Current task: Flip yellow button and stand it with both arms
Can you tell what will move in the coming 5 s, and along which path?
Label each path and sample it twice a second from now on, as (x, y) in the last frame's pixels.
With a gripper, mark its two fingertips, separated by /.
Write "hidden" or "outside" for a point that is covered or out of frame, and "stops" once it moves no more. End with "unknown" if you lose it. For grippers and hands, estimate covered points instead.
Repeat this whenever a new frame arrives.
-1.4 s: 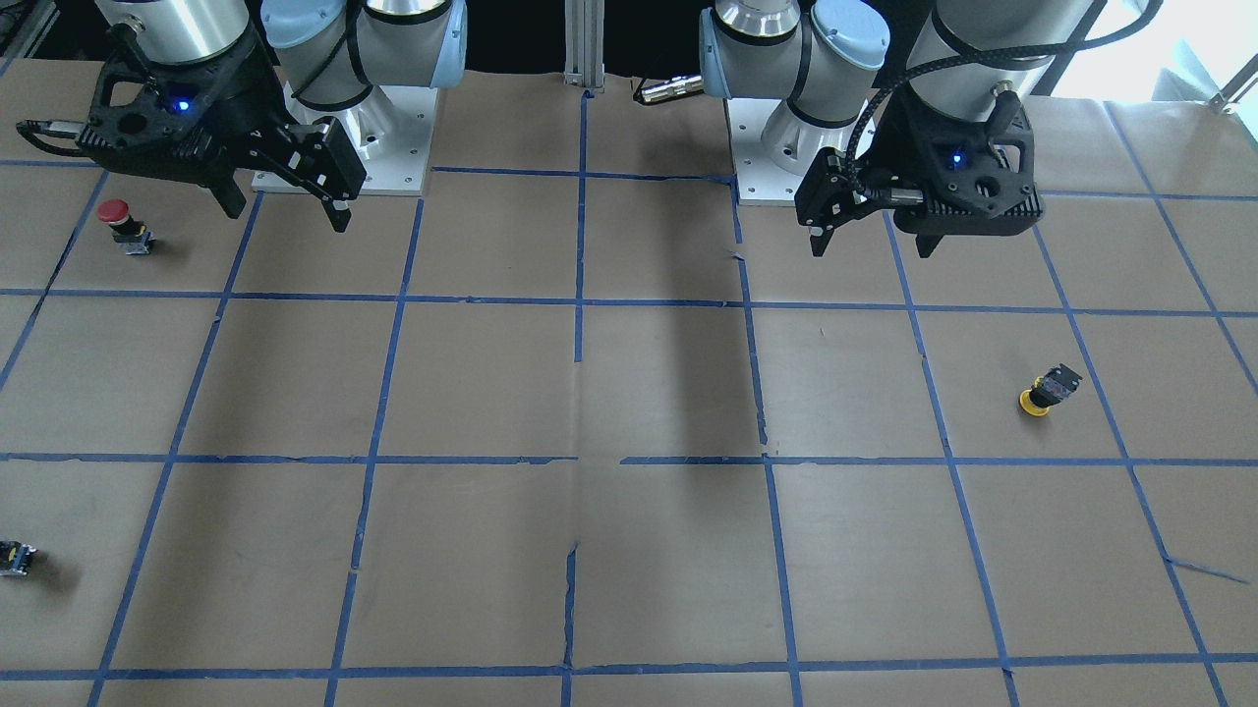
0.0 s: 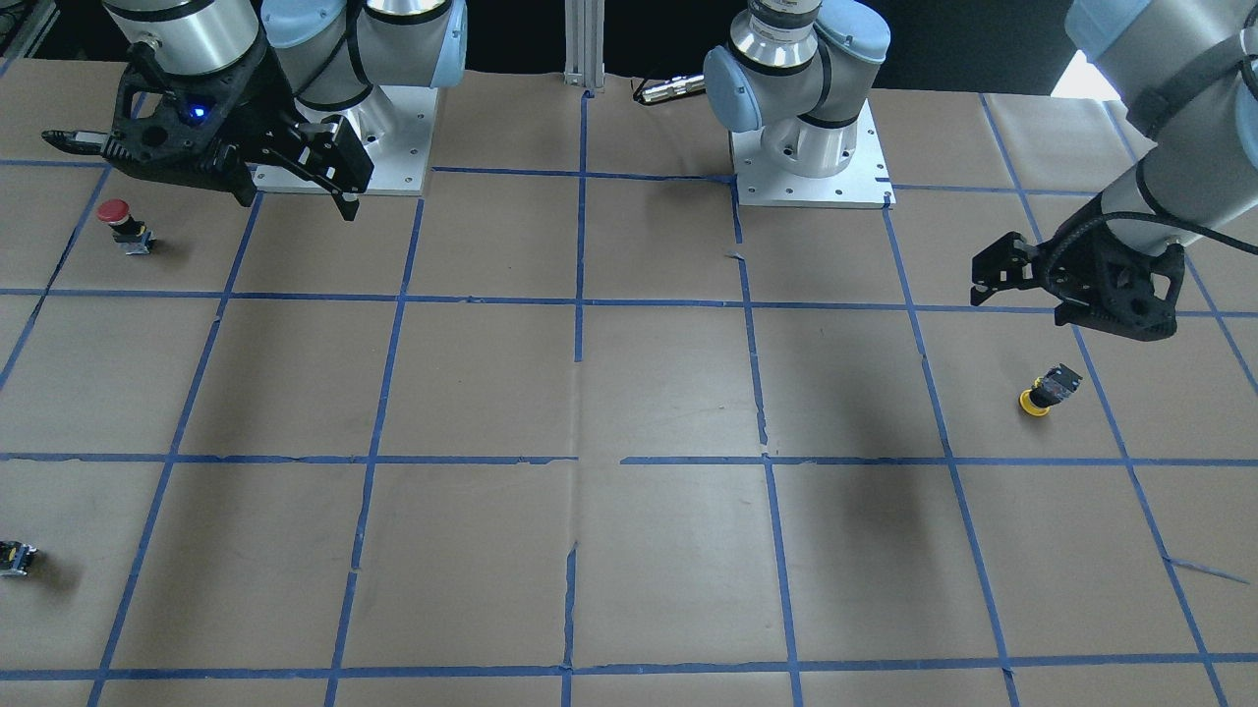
yellow push button: (1050, 391) (1050, 391) (1050, 391) (1050, 392) (1051, 396) (1037, 394) (890, 346) (743, 299) (628, 219) (570, 156) (523, 104)
robot's left gripper: (1049, 317)/(973, 300) (1095, 366)/(1024, 337) (1099, 401)/(1040, 356) (1086, 408)/(1034, 361) (1071, 402)/(1038, 372) (1071, 405)/(1046, 384) (988, 382)/(964, 360) (776, 314)/(754, 291) (624, 211)/(609, 178) (556, 133)/(551, 90) (547, 125)/(544, 81)
robot's right gripper: (348, 213)/(255, 199) (353, 214)/(260, 200) (353, 214)/(261, 200) (353, 215)/(261, 201) (354, 214)/(262, 200) (355, 218)/(264, 203) (354, 225)/(264, 210) (341, 252)/(269, 227) (347, 280)/(329, 234) (386, 228)/(384, 184) (444, 170)/(446, 124)

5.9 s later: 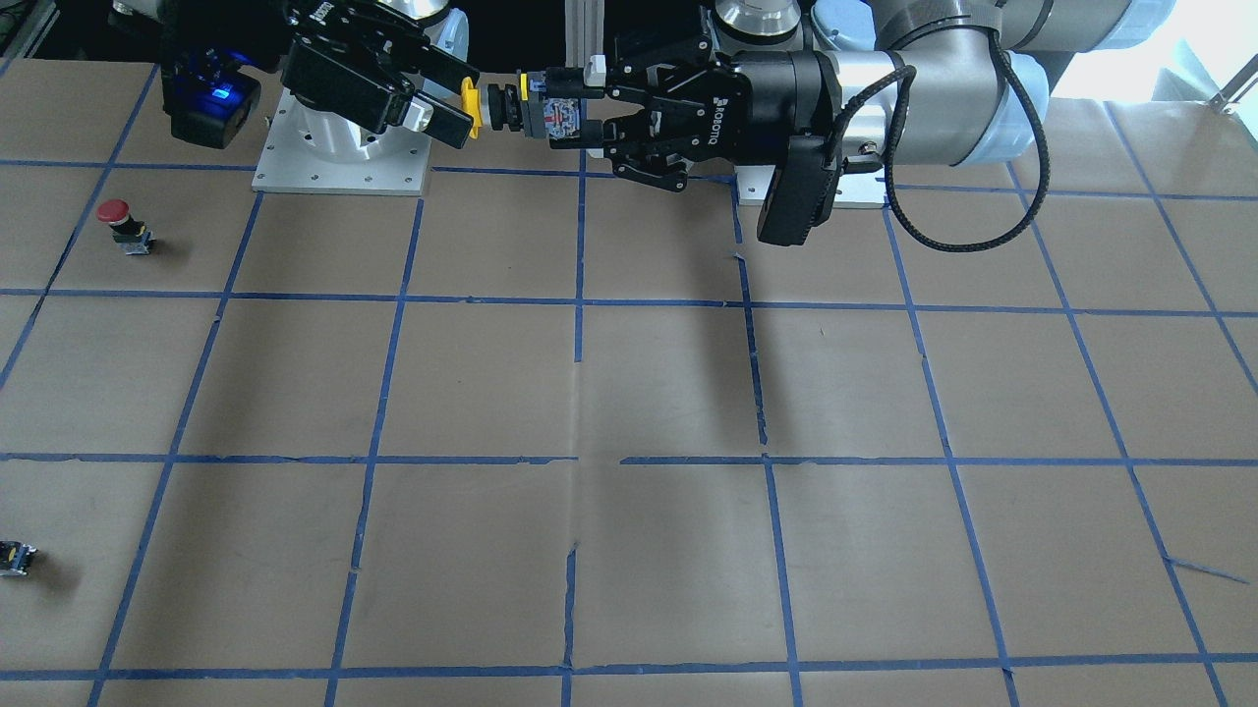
yellow push button: (523, 108) (523, 108) (523, 108) (523, 108) (523, 108) (459, 157) (363, 230) (257, 251) (171, 277) (91, 304) (72, 328)
robot's left gripper: (547, 130)/(544, 86) (547, 131)/(544, 87) (547, 131)/(544, 87) (547, 135)/(544, 91) (550, 137)/(546, 85) (587, 172)/(573, 82) (681, 252)/(633, 197) (813, 273)/(735, 244) (908, 242)/(811, 231) (904, 248)/(808, 242) (933, 254)/(843, 252)
robot's right gripper: (470, 134)/(477, 88) (480, 140)/(486, 94) (489, 130)/(495, 88) (501, 121)/(504, 99) (500, 121)/(503, 99) (470, 152)/(472, 132) (341, 232)/(336, 216) (245, 253)/(221, 249) (158, 251)/(125, 259) (85, 286)/(51, 305) (64, 335)/(36, 358)

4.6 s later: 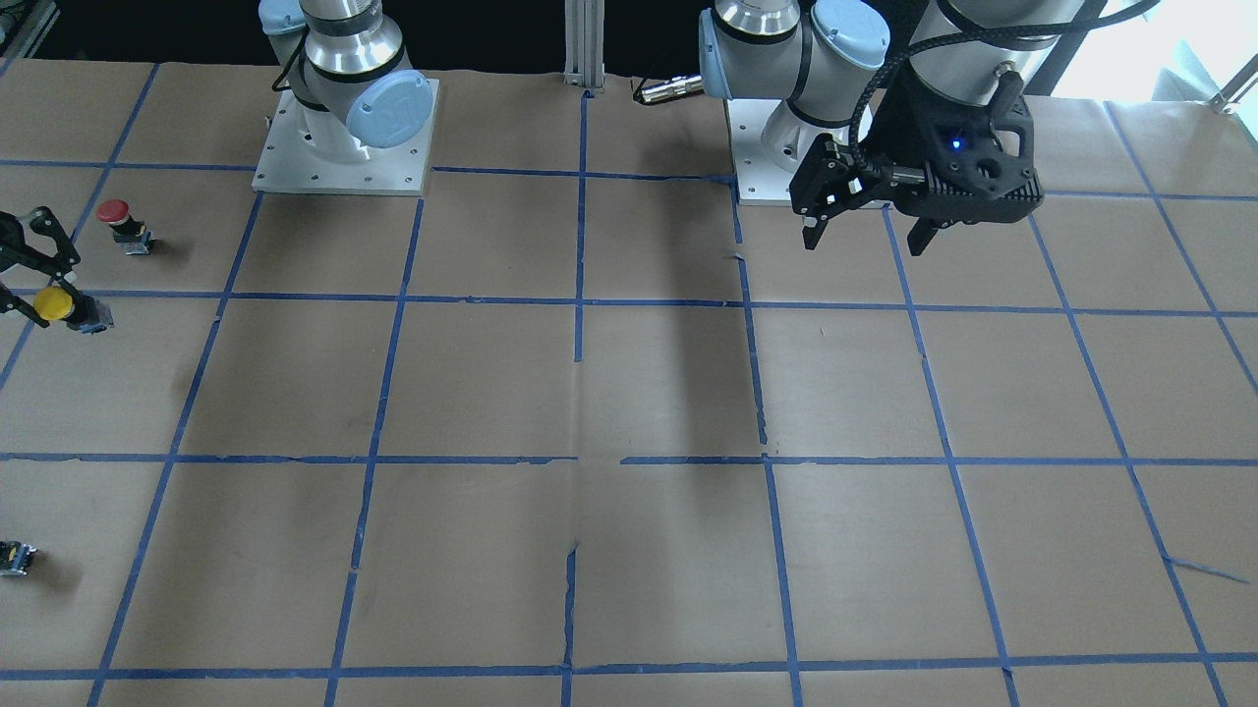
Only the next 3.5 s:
yellow push button: (73, 310) (71, 333) (70, 357) (69, 377) stops
robot's left gripper: (908, 250)/(813, 245) (933, 254)/(843, 252) (918, 252)/(827, 248) (915, 253)/(824, 248) (914, 252)/(823, 248) (916, 255)/(825, 251) (920, 247)/(829, 243) (923, 247)/(832, 243)
robot's right gripper: (76, 300)/(44, 320) (66, 343)/(38, 366) (76, 355)/(51, 379) (77, 340)/(19, 389) (47, 295)/outside (124, 252)/(31, 272) (229, 240)/(143, 239) (327, 254)/(237, 241)

